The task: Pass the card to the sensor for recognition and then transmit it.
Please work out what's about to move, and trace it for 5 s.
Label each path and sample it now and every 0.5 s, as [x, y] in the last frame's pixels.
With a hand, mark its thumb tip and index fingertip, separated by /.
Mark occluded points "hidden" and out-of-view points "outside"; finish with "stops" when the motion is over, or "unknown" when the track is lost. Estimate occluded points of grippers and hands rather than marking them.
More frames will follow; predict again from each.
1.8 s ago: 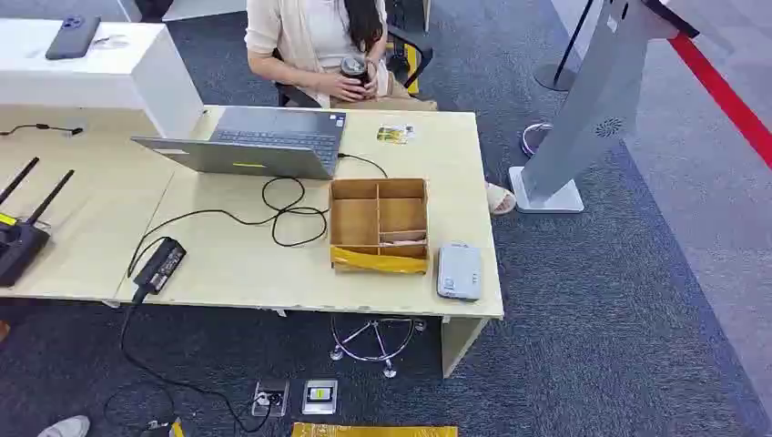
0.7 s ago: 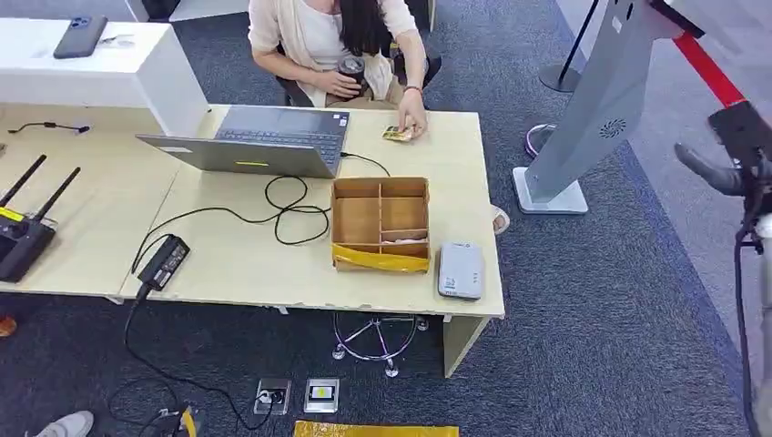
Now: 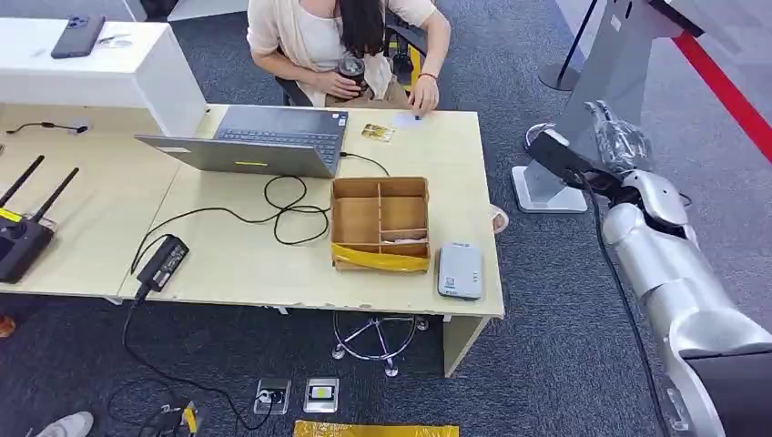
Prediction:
white card: [407, 120] [417, 112] [444, 100] [492, 145] [502, 151] [503, 147] [504, 153] [507, 200] [503, 223] [498, 244] [484, 257]
yellow card: [378, 132] [378, 132] [378, 132] [378, 132] [378, 132] [378, 132] [378, 132] [378, 132] [394, 189] [407, 236] [409, 243]
dark cup with lid: [351, 75] [350, 76] [349, 77] [353, 85] [357, 87] [357, 87] [357, 85] [357, 81] hidden hidden [361, 93]
robot hand: [558, 155]/[589, 104] [531, 156]/[552, 104] [509, 157]/[522, 105] [504, 159]/[520, 107] [503, 159]/[519, 104] [502, 155]/[503, 140] [501, 163]/[496, 157] [501, 210]/[497, 205] [499, 231]/[496, 225] [497, 251]/[495, 243] [489, 262]/[489, 252]
human hand on the left: [353, 81]/[361, 89] [352, 82]/[359, 91] [351, 83]/[358, 92] [355, 89]/[362, 98] [357, 94]/[365, 103] [357, 95]/[365, 103] [358, 91]/[367, 99] [358, 87]/[367, 95] [348, 94]/[358, 101] [342, 99]/[353, 105] [351, 97]/[363, 104]
human hand on the right: [411, 103]/[417, 117] [421, 100]/[428, 110] [450, 93]/[461, 97] [493, 133]/[507, 139] [507, 148]/[516, 157] [507, 140]/[519, 148] [446, 135]/[450, 155] [374, 124]/[393, 135] [392, 179]/[403, 189] [406, 211]/[413, 222] [402, 150]/[415, 172]

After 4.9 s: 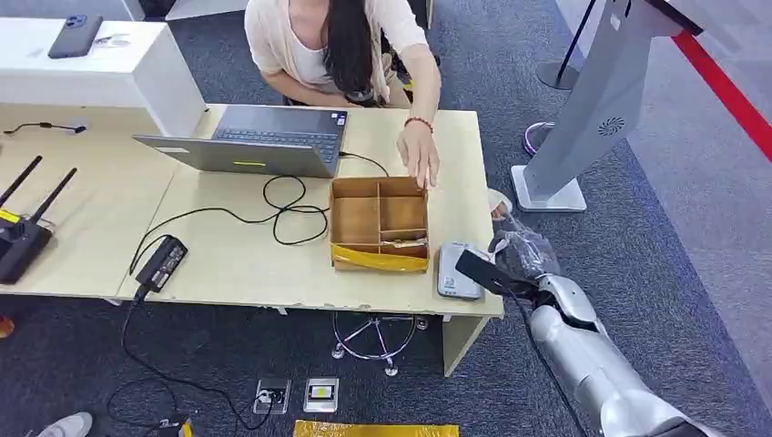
white card: [486, 257] [477, 255] [469, 254] [462, 256] [463, 258] [471, 261] [477, 249] [479, 212] [481, 176] [445, 159] [421, 155]
dark cup with lid: [359, 97] [368, 79] [368, 73] [362, 75] [361, 74] [367, 76] [379, 80] [384, 85] [388, 89] [365, 80] [338, 71]
robot hand: [491, 263]/[492, 252] [479, 260]/[477, 251] [471, 261]/[469, 252] [467, 265]/[464, 256] [468, 268]/[465, 259] [474, 270]/[471, 261] [480, 256]/[476, 247] [482, 218]/[477, 210] [484, 181]/[479, 173] [448, 170]/[444, 162] [423, 170]/[420, 163]
human hand on the left: [347, 100]/[361, 106] [365, 86]/[374, 93] [370, 81]/[378, 88] [366, 82]/[376, 87] [365, 80]/[375, 85] [370, 79]/[380, 87] [378, 84]/[391, 94] [378, 90]/[393, 98] [379, 95]/[396, 103] [356, 83]/[374, 93] [327, 69]/[346, 82]
human hand on the right: [405, 163]/[421, 185] [391, 100]/[389, 122] [381, 73]/[374, 95] [374, 71]/[369, 93] [373, 69]/[367, 91] [381, 72]/[373, 93] [394, 81]/[386, 99] [398, 85]/[391, 101] [402, 89]/[396, 104] [408, 114]/[408, 124] [415, 147]/[425, 150]

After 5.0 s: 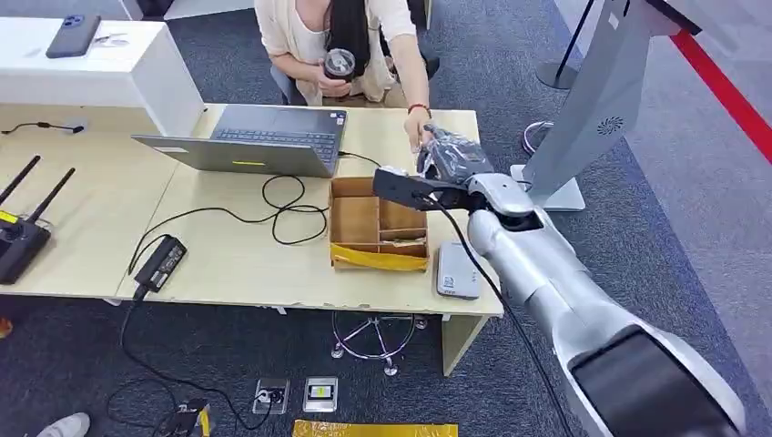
white card: [421, 155] [420, 145] [419, 136] [436, 138] stops
dark cup with lid: [338, 71] [339, 66] [341, 61] [352, 65] [370, 76] [373, 83] [372, 86] [374, 87] [375, 87] [372, 85] [364, 78]
robot hand: [423, 170]/[420, 163] [418, 173]/[416, 147] [414, 176]/[412, 130] [468, 175]/[479, 124] [489, 214]/[511, 155] [473, 238]/[502, 180] [454, 248]/[484, 187] [439, 243]/[465, 177] [428, 242]/[452, 178] [416, 260]/[433, 200] [406, 258]/[422, 196]
human hand on the left: [327, 69]/[346, 82] [328, 62]/[348, 74] [329, 56]/[351, 67] [342, 64]/[361, 74] [366, 80]/[381, 85] [369, 87]/[383, 91] [367, 90]/[382, 95] [367, 91]/[383, 96] [367, 91]/[383, 97] [364, 88]/[380, 93] [351, 71]/[370, 84]
human hand on the right: [415, 147]/[425, 150] [416, 136]/[426, 139] [416, 124]/[427, 128] [393, 84]/[394, 100] [387, 72]/[381, 90] [386, 76]/[379, 93] [386, 80]/[378, 97] [387, 81]/[380, 98] [388, 82]/[381, 99] [386, 80]/[379, 97] [378, 66]/[371, 83]

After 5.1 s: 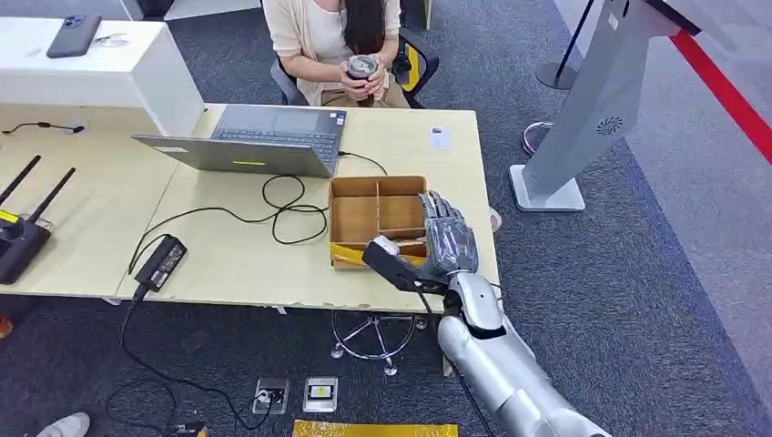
yellow card: [409, 243] [409, 243] [409, 243] [409, 243] [409, 243] [409, 243] [409, 243] [407, 244] [405, 246] [404, 244] [409, 226]
dark cup with lid: [362, 77] [367, 74] [380, 84] [390, 92] [387, 96] [390, 97] [384, 99] [384, 100] [391, 99] stops
robot hand: [404, 257]/[421, 194] [401, 256]/[417, 193] [398, 255]/[417, 191] [397, 254]/[417, 191] [396, 260]/[413, 198] [393, 263]/[407, 202] [396, 262]/[406, 208] [400, 260]/[407, 217] [402, 258]/[408, 229] [405, 254]/[410, 234] [412, 235]/[417, 211]
human hand on the left: [347, 68]/[368, 82] [355, 65]/[374, 80] [369, 79]/[387, 91] [380, 91]/[396, 101] [376, 92]/[388, 105] [380, 93]/[390, 106] [375, 94]/[380, 107] [376, 95]/[380, 107] [386, 95]/[389, 107] stops
human hand on the right: [376, 63]/[369, 80] [381, 64]/[375, 81] [392, 75]/[389, 91] [399, 84]/[399, 100] [395, 86]/[393, 103] [398, 88]/[398, 104] [393, 90]/[395, 105] [393, 90]/[395, 105] [398, 90]/[401, 105] [403, 89]/[406, 105] [408, 88]/[408, 105]

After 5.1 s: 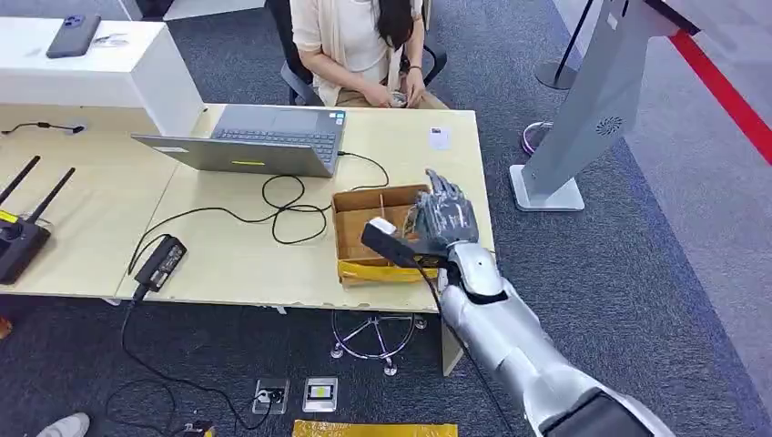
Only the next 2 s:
yellow card: [410, 222] [402, 184] [395, 146] hidden hidden
robot hand: [414, 232]/[419, 206] [406, 194]/[407, 169] [398, 156]/[396, 131] [394, 160]/[394, 124] [391, 175]/[394, 124]
human hand on the left: [390, 95]/[392, 107] [391, 109]/[393, 126] [393, 122]/[394, 145] [396, 129]/[394, 152] [399, 135]/[394, 156]

